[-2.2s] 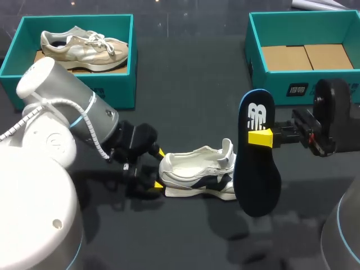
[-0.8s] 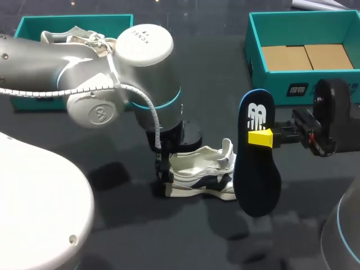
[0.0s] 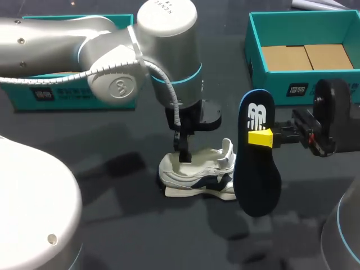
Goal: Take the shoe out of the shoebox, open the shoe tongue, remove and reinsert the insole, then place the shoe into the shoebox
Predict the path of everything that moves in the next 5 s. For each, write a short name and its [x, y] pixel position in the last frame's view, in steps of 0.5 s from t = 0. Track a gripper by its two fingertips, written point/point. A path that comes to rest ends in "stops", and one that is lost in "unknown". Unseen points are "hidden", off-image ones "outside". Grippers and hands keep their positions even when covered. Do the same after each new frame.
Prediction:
white sneaker: [211, 174] [211, 174] [211, 175] [211, 175] [210, 172] [208, 168] [206, 170] [202, 175] [199, 179] [197, 181] [199, 183]
robot's left gripper: [189, 136]/[187, 163] [200, 144]/[198, 167] [200, 155]/[199, 169] [200, 163]/[200, 164] [205, 155]/[205, 156] [206, 147]/[205, 148] [208, 147]/[207, 147] [210, 152]/[208, 152] [207, 157]/[206, 158] [206, 161]/[205, 161] [207, 165]/[206, 165]

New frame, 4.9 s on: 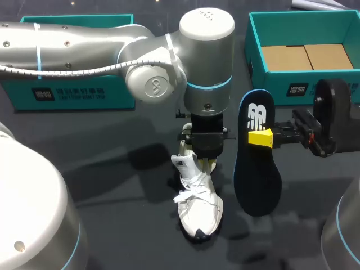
black and blue insole: [256, 155] [256, 155] [256, 155] [256, 155] [257, 154] [257, 154] [258, 154] [258, 144] [255, 135] [250, 136] [242, 130]
robot's left gripper: [207, 164]/[205, 164] [213, 168]/[210, 168] [235, 154]/[211, 160] [236, 120]/[205, 135] [231, 113]/[204, 132] [228, 104]/[205, 125] [228, 95]/[210, 117] [222, 90]/[209, 113] [221, 91]/[208, 114] [223, 90]/[212, 113] [217, 87]/[211, 109]
robot's right gripper: [247, 138]/[247, 137] [247, 138]/[247, 137] [247, 138]/[247, 137] [247, 138]/[247, 137] [247, 138]/[247, 137] [247, 138]/[247, 137] [248, 136]/[248, 135] [246, 117]/[245, 117] [243, 104]/[243, 104] [238, 102]/[238, 103] [233, 93]/[233, 94]

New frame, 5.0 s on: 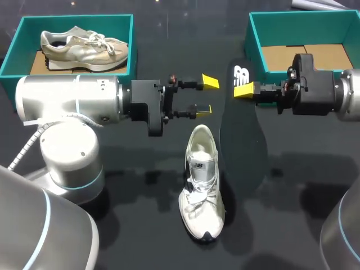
black and blue insole: [242, 130] [240, 127] [232, 120] [231, 115] [231, 112] [231, 109] [228, 106] [220, 105] [211, 103] [203, 93] [197, 76]
robot's left gripper: [217, 87]/[211, 109] [215, 84]/[209, 107] [219, 88]/[212, 110] [228, 89]/[219, 111] [224, 94]/[220, 106] [222, 95]/[219, 103] [225, 96]/[223, 100] [221, 97]/[221, 98] [209, 97]/[208, 99] [203, 93]/[202, 95] [198, 79]/[198, 82]
robot's right gripper: [233, 93]/[233, 94] [232, 92]/[232, 93] [222, 85]/[222, 86] [219, 84]/[219, 85] [219, 78]/[219, 79] [221, 76]/[221, 77] [217, 77]/[217, 79] [219, 74]/[218, 85] [232, 71]/[230, 98] stops

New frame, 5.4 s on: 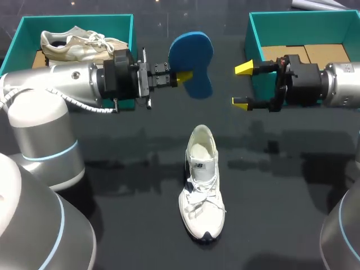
black and blue insole: [192, 63] [193, 63] [192, 66] [194, 71] [195, 79] [196, 83] stops
robot's left gripper: [192, 70]/[192, 72] [192, 72]/[192, 74] [190, 74]/[190, 75] [193, 76]/[193, 77] [191, 78]/[191, 78] [193, 81]/[193, 80] [195, 81]/[195, 80] [194, 78]/[194, 76] [192, 75]/[191, 73] [195, 77]/[195, 75] [195, 77]/[195, 75]
robot's right gripper: [234, 72]/[232, 99] [234, 72]/[232, 99] [234, 72]/[232, 99] [234, 72]/[232, 99] [234, 72]/[232, 99] [234, 73]/[234, 98] [238, 67]/[242, 93] [238, 59]/[247, 86] [231, 54]/[247, 80] [219, 54]/[243, 76] [204, 51]/[235, 69]

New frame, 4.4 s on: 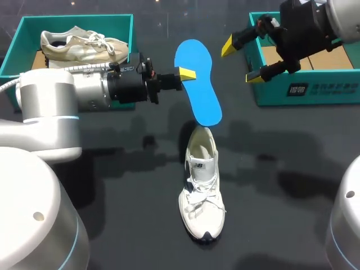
robot's right gripper: [222, 55]/[243, 77] [207, 53]/[236, 71] [187, 49]/[222, 62] [167, 52]/[207, 57] [164, 55]/[205, 55] [166, 51]/[208, 53] [186, 54]/[225, 62] [197, 56]/[232, 70] [212, 67]/[242, 86] [219, 72]/[241, 95] [227, 73]/[240, 100]

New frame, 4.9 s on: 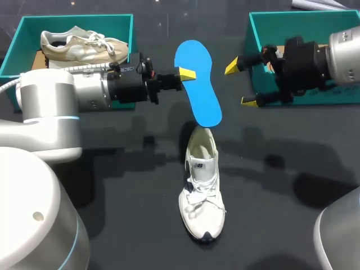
black and blue insole: [199, 83] [198, 79] [195, 64] [196, 49] [195, 48] [195, 49] [193, 56] [192, 64] [193, 74] [195, 83] [197, 86]
robot's left gripper: [195, 77]/[195, 75] [196, 76]/[196, 74] [194, 67]/[194, 66] [195, 56]/[195, 56] [191, 57]/[191, 58] [190, 61]/[191, 62] [189, 60]/[189, 63] [185, 62]/[184, 65] [188, 72]/[188, 74] [189, 76]/[189, 78] [193, 78]/[193, 80]
robot's right gripper: [225, 73]/[240, 99] [233, 76]/[239, 104] [234, 77]/[236, 105] [235, 76]/[234, 103] [239, 79]/[235, 106] [239, 79]/[236, 106] [239, 79]/[236, 106] [239, 79]/[236, 106] [239, 79]/[236, 106] [239, 79]/[236, 106] [235, 80]/[232, 106]

